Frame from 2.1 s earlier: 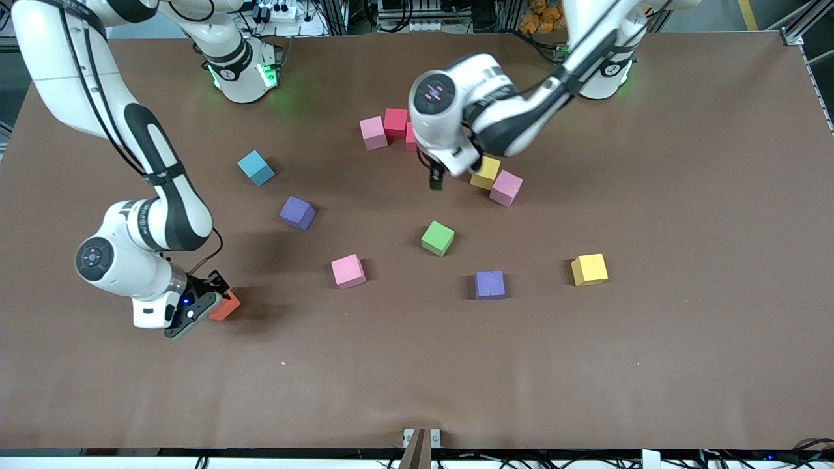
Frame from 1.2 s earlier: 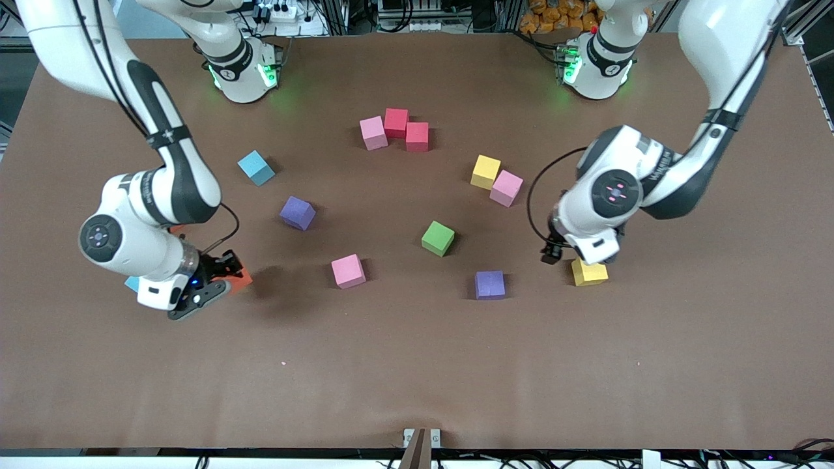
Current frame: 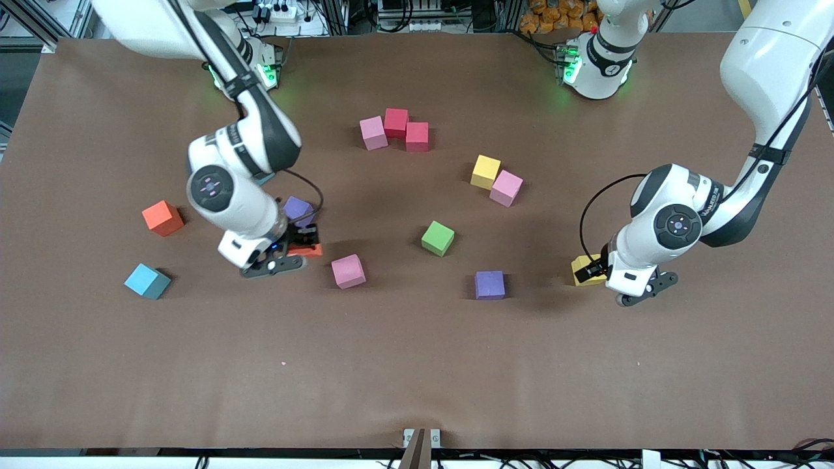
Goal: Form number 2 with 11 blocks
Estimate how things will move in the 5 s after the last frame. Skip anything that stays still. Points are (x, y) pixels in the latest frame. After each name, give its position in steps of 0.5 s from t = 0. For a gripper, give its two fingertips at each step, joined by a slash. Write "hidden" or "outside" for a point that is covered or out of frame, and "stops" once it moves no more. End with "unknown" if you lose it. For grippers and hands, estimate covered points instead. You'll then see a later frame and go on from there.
orange cube: (306, 244) (357, 209) (408, 174) (411, 166) (414, 161) stops
yellow cube: (589, 270) (587, 270) (585, 271) (587, 274) (587, 275) (574, 266) (564, 262) (554, 257) (544, 253) stops
robot's left gripper: (584, 277)/(615, 261) (575, 281)/(607, 268) (568, 281)/(599, 269) (572, 281)/(596, 271) (582, 285)/(601, 276) (568, 276)/(587, 266) (543, 265)/(563, 256) stops
robot's right gripper: (294, 250)/(315, 245) (359, 206)/(379, 207) (394, 175)/(414, 176) (401, 165)/(419, 167) (403, 160)/(422, 161) (403, 161)/(422, 163) (405, 159)/(423, 161) (404, 160)/(423, 160) (406, 159)/(425, 159) stops

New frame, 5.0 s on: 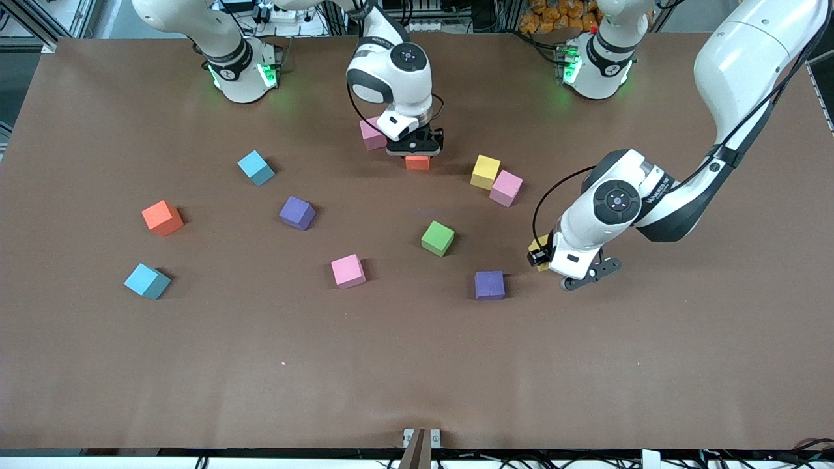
robot's left gripper: (538, 262)/(557, 253) (537, 262)/(557, 253) (527, 258)/(548, 250) (476, 236)/(497, 229) (429, 212)/(450, 209) (414, 199)/(434, 197) (409, 194)/(428, 192) (406, 188)/(424, 187) (406, 185)/(424, 184) (407, 181)/(425, 179) (408, 175)/(426, 174)
robot's right gripper: (405, 156)/(430, 156) (400, 160)/(431, 160) (376, 184)/(410, 185) (314, 233)/(351, 233) (262, 251)/(300, 246) (175, 264)/(214, 253) (130, 264)/(168, 248) (120, 268)/(156, 248) (137, 287)/(166, 262) (123, 304)/(150, 276) (120, 301)/(145, 273)

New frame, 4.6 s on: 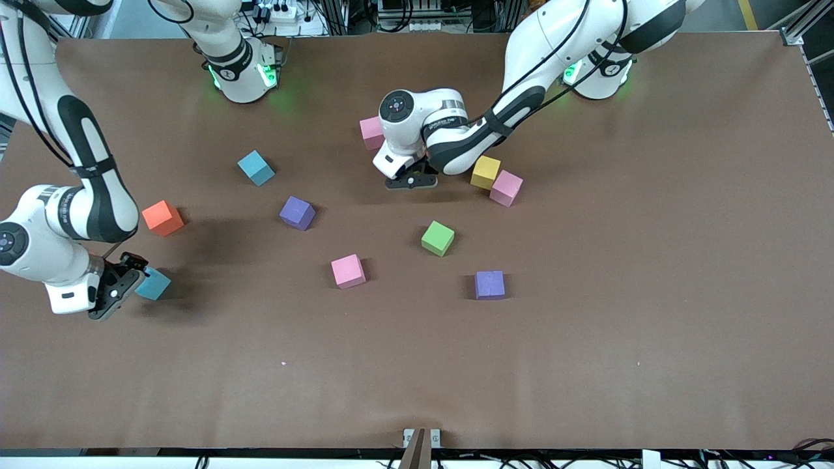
light blue cube: (150, 283) (149, 282) (148, 282) (147, 281) (148, 282) (152, 283) (155, 273) (197, 265) (253, 251) (327, 217) (364, 203)
robot's left gripper: (407, 179)/(425, 177) (408, 175)/(426, 173) (404, 171)/(435, 168) (393, 178)/(425, 173) (400, 195)/(435, 187) (446, 221)/(478, 207) (491, 226)/(519, 205) (502, 221)/(522, 194) (505, 204)/(523, 178) (500, 201)/(516, 175) (495, 201)/(512, 176)
robot's right gripper: (117, 304)/(145, 276) (119, 300)/(145, 272) (116, 301)/(141, 272) (124, 295)/(145, 266) (131, 293)/(151, 265) (141, 291)/(154, 272) (147, 279)/(160, 262) (184, 272)/(196, 255) (240, 262)/(252, 242) (317, 227)/(330, 208) (356, 212)/(364, 193)

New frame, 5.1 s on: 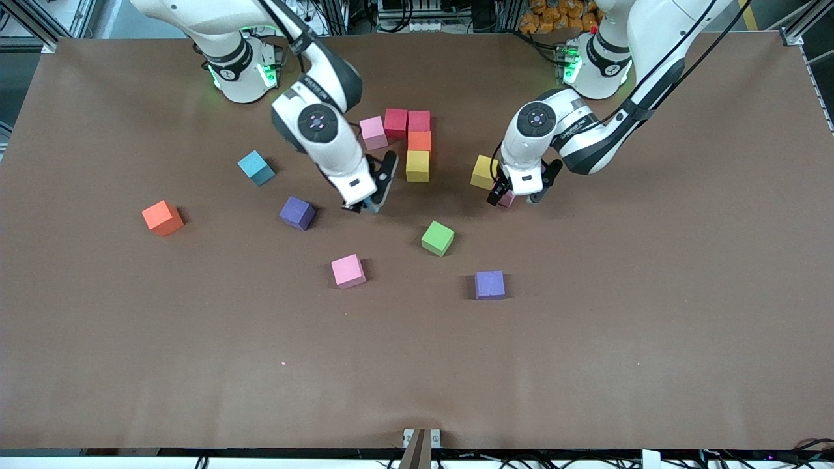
light blue cube: (373, 199) (392, 176) (392, 176) (396, 170) stops
pink cube: (506, 189) (504, 191) (513, 207) (519, 218) (520, 221) (520, 221) (520, 221) (518, 220) (507, 215) (483, 207) (435, 190)
robot's left gripper: (494, 201)/(511, 176) (499, 200)/(510, 183) (509, 216)/(517, 198) (516, 229)/(523, 209) (516, 230)/(523, 210) (516, 231)/(522, 211) (516, 231)/(522, 211) (516, 231)/(521, 211) (509, 228)/(515, 208) (480, 215)/(489, 196) (424, 193)/(438, 178)
robot's right gripper: (364, 205)/(371, 186) (386, 185)/(390, 166) (387, 184)/(390, 166) (394, 176)/(397, 157) (391, 180)/(394, 161) (392, 180)/(395, 162) (393, 179)/(396, 161) (392, 183)/(398, 155) (388, 180)/(394, 150) (353, 182)/(364, 151) (283, 214)/(304, 185)

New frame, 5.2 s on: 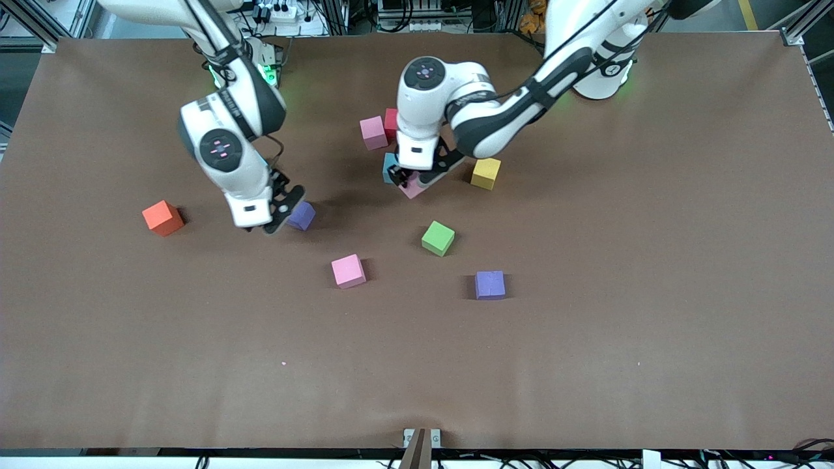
pink cube: (413, 182) (386, 176) (375, 174) (371, 168) (369, 159) (368, 153) (372, 151) (375, 161) (372, 165) (368, 167) (367, 171)
robot's left gripper: (403, 185)/(420, 173) (375, 177)/(394, 168) (360, 173)/(381, 168) (358, 167)/(379, 163) (356, 158)/(376, 155) (356, 149)/(375, 147) (360, 147)/(379, 144) (365, 161)/(385, 159) (359, 156)/(379, 152) (355, 168)/(372, 158) (359, 175)/(370, 160)
robot's right gripper: (257, 223)/(280, 195) (221, 245)/(246, 218) (235, 255)/(267, 232) (252, 268)/(283, 250) (279, 276)/(312, 262) (299, 282)/(332, 270) (321, 275)/(354, 265) (328, 280)/(360, 271) stops

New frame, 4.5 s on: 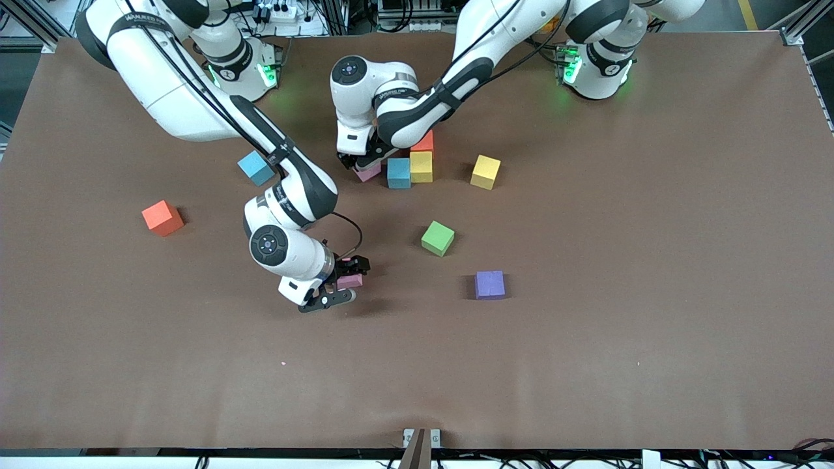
pink cube: (348, 274) (347, 273) (343, 269) (332, 260) (325, 252) (326, 251) (327, 250) (325, 246) (319, 244) (318, 239) (341, 222)
robot's left gripper: (356, 168)/(372, 158) (359, 175)/(370, 160) (362, 181)/(369, 164) (366, 188)/(372, 171) (366, 185)/(371, 168) (368, 187)/(372, 169) (369, 187)/(372, 169) (369, 185)/(373, 167) (373, 184)/(377, 154) (374, 176)/(379, 144) (411, 218)/(417, 184)
robot's right gripper: (332, 281)/(364, 272) (333, 279)/(362, 271) (333, 276)/(355, 270) (320, 265)/(343, 258) (309, 258)/(332, 253) (311, 256)/(334, 250) (313, 256)/(336, 251) (312, 253)/(335, 247) (306, 251)/(330, 245) (305, 245)/(328, 239) (317, 230)/(340, 226)

